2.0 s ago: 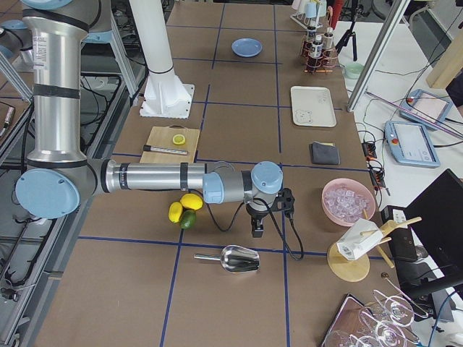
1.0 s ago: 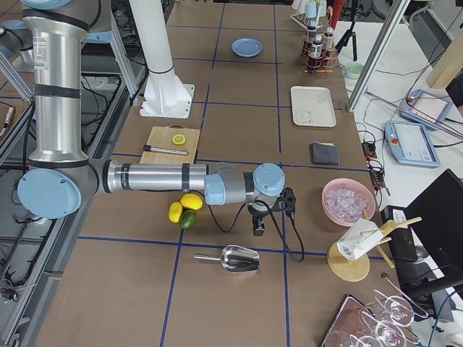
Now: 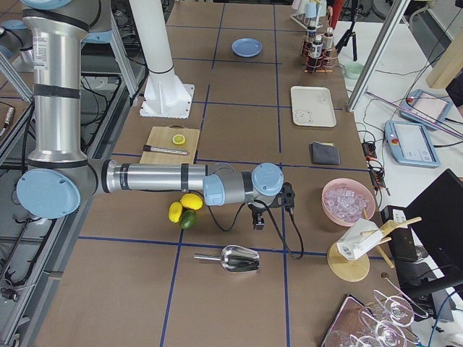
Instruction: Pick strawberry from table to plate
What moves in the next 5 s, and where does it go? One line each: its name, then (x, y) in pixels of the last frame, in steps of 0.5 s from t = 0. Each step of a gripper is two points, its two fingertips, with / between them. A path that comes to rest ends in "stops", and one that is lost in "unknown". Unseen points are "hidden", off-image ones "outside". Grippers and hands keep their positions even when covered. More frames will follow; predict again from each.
blue plate: (247, 47) (247, 47) (247, 47) (247, 47) (247, 47) (248, 49) (248, 58) (247, 74) (246, 90) (245, 99) (245, 100)
robot's left gripper: outside/(260, 3) (262, 18)/(257, 21) (258, 32)/(254, 35) (256, 38)/(251, 42) (254, 40)/(251, 43) (253, 43)/(253, 43) (258, 42)/(258, 42) (258, 55)/(258, 55) (248, 82)/(248, 82) (247, 90)/(247, 91) (247, 91)/(247, 92)
robot's right gripper: (253, 199)/(255, 223) (254, 200)/(257, 223) (253, 200)/(257, 223) (253, 199)/(257, 222) (253, 199)/(257, 222) (253, 199)/(257, 222) (253, 198)/(257, 221) (254, 196)/(257, 219) (256, 194)/(259, 217) (258, 189)/(259, 211) (258, 188)/(260, 210)

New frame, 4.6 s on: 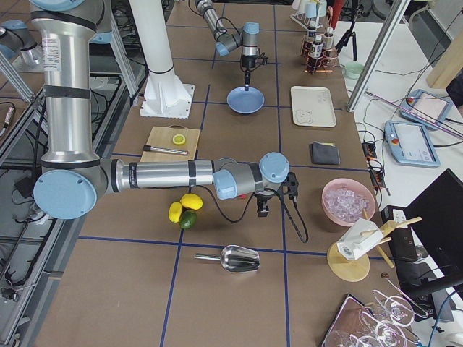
robot's right gripper: (258, 188)/(260, 211) (258, 187)/(260, 210) (257, 186)/(259, 208) (258, 185)/(260, 207) (256, 180)/(259, 201) (248, 178)/(250, 197) (240, 180)/(242, 198) (243, 184)/(244, 201) (243, 190)/(244, 203) (243, 193)/(243, 200) (244, 182)/(245, 188)

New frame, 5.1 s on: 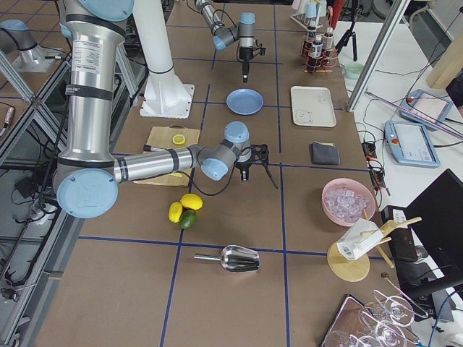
robot's left gripper: (246, 81)/(246, 83) (248, 64)/(247, 65) (249, 58)/(249, 58) (250, 56)/(250, 57) (251, 56)/(251, 57) (251, 56)/(251, 57) (251, 57)/(251, 57) (251, 56)/(251, 57) (254, 49)/(253, 51) (259, 31)/(256, 35) (263, 11)/(257, 17)
robot's right gripper: (246, 173)/(247, 179) (249, 133)/(248, 139) (243, 100)/(241, 105) (244, 97)/(242, 102) (245, 101)/(243, 105) (245, 103)/(243, 107) (246, 100)/(242, 109) (249, 92)/(243, 104) (247, 98)/(242, 112) (250, 129)/(248, 144) (256, 164)/(258, 183)

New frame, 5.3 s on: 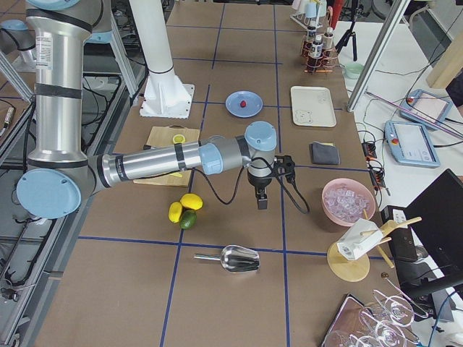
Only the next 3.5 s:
robot's left gripper: outside/(260, 5) outside outside stops
robot's right gripper: (258, 184)/(261, 206) (256, 208)/(259, 233) stops

